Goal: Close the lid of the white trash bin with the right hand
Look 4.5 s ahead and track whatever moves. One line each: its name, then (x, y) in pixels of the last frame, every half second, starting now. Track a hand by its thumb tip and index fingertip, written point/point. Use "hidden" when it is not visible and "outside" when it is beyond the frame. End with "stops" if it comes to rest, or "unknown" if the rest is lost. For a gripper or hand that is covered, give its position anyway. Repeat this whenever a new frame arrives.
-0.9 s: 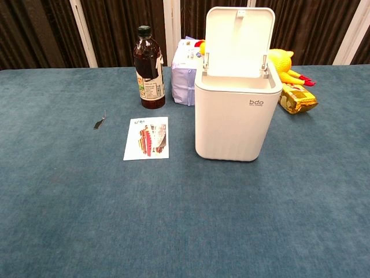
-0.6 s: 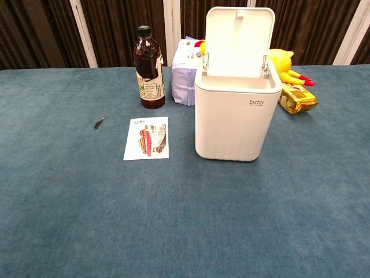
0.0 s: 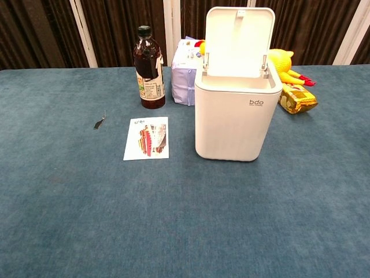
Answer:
white trash bin lid: (238, 42) (238, 42) (238, 42) (238, 42) (233, 45) (235, 63) (235, 74) stops
right robot hand: outside outside (320, 2)/(306, 0) (292, 17)/(269, 10) (278, 25)/(251, 20) (274, 48)/(242, 55) (270, 71)/(238, 81) (276, 65)/(244, 71) (304, 23)/(272, 17) outside

